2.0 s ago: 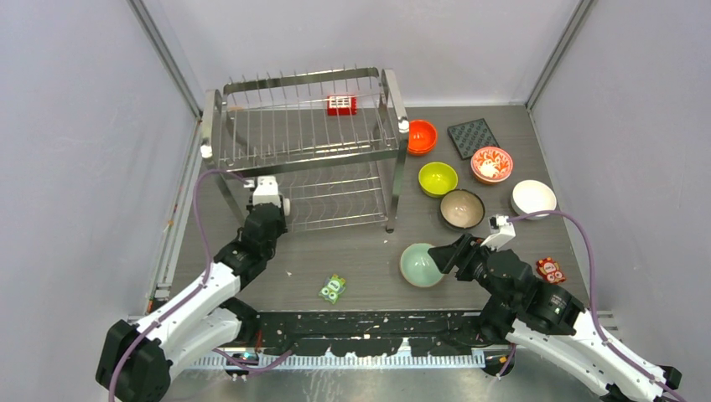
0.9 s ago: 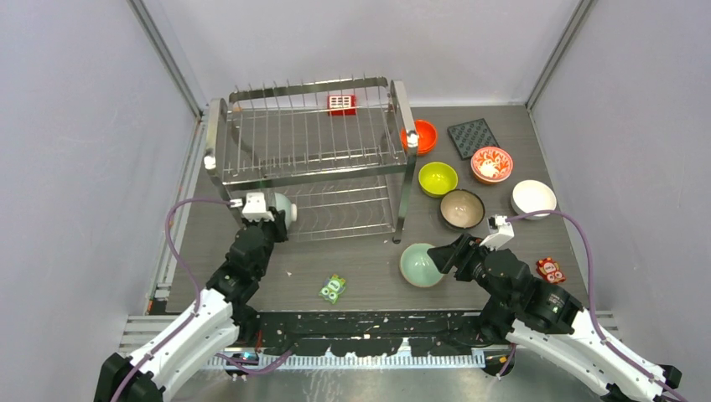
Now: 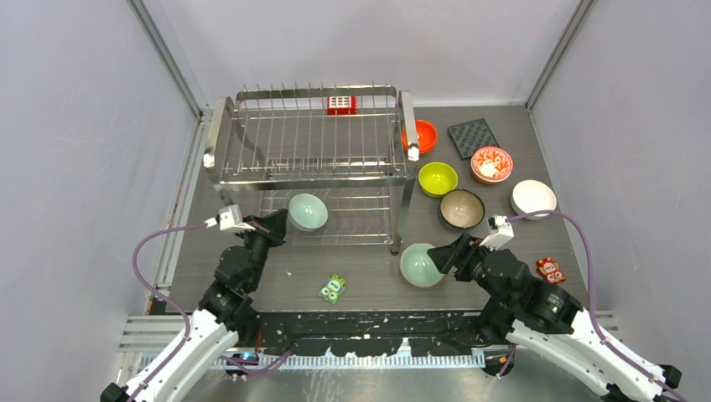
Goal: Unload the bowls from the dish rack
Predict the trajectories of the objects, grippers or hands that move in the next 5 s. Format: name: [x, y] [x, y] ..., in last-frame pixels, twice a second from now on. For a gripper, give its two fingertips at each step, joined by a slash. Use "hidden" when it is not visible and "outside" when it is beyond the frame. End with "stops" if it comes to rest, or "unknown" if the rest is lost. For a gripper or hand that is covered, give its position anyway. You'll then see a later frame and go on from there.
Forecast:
pale green bowl: [308, 212] [309, 211] [309, 209] [309, 209] [309, 209] [309, 209] [314, 224] [323, 245] [341, 274] [348, 281] [352, 285]
robot's left gripper: [284, 209]/[284, 209] [282, 213]/[289, 212] [279, 241]/[305, 226] [283, 240]/[302, 221] [285, 235]/[299, 219] [294, 224]/[295, 222] [297, 222]/[297, 221] [303, 252]/[304, 252] [322, 270]/[322, 270] [328, 274]/[329, 274] [333, 278]/[334, 278]
robot's right gripper: [429, 251]/[446, 254] [429, 251]/[446, 254] [428, 251]/[446, 254] [429, 252]/[446, 255] [429, 252]/[447, 256] [430, 252]/[447, 256] [431, 247]/[449, 250] [410, 261]/[426, 258] [379, 277]/[397, 271] [366, 276]/[384, 272] [368, 281]/[379, 279]

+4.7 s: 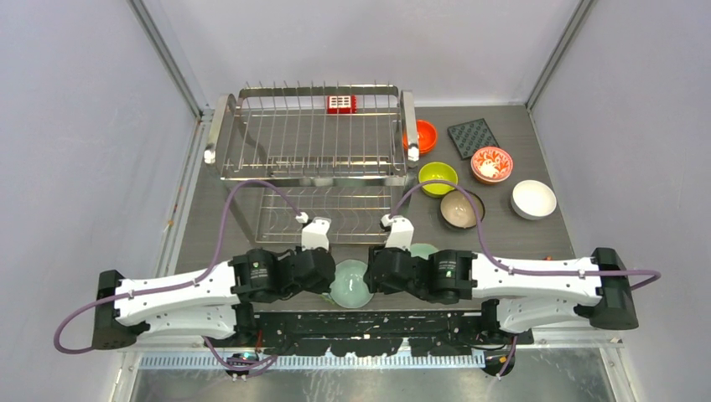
pale green bowl: [351, 284] [352, 285] [361, 284] [381, 282] [402, 271] [421, 258] [420, 263] stops
robot's left gripper: [332, 276]/[332, 276] [333, 278]/[334, 278] [334, 275]/[338, 276] [316, 267]/[349, 270] [293, 267]/[323, 268] [294, 270]/[326, 271] [297, 271]/[328, 272] [297, 274]/[328, 273] stops
robot's right gripper: [366, 277]/[381, 275] [371, 280]/[373, 280] [374, 280]/[376, 279] [394, 279]/[396, 279] [436, 260]/[438, 260] [442, 261]/[444, 261] [439, 267]/[441, 267] [437, 266]/[439, 266] [440, 269]/[442, 270] stops

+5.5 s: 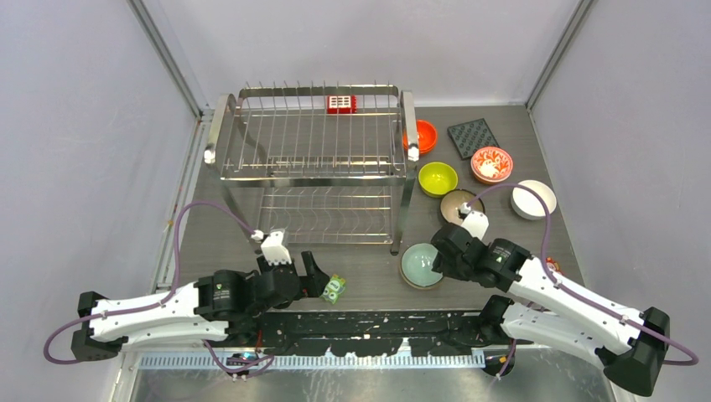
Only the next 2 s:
robot's left gripper: [297, 279]/[328, 277] [296, 279]/[327, 278] [296, 279]/[327, 277] [282, 271]/[314, 270] [267, 260]/[304, 258]
robot's right gripper: [435, 263]/[449, 267] [439, 266]/[446, 268] [437, 263]/[448, 266] [427, 221]/[454, 228] [445, 197]/[469, 206]

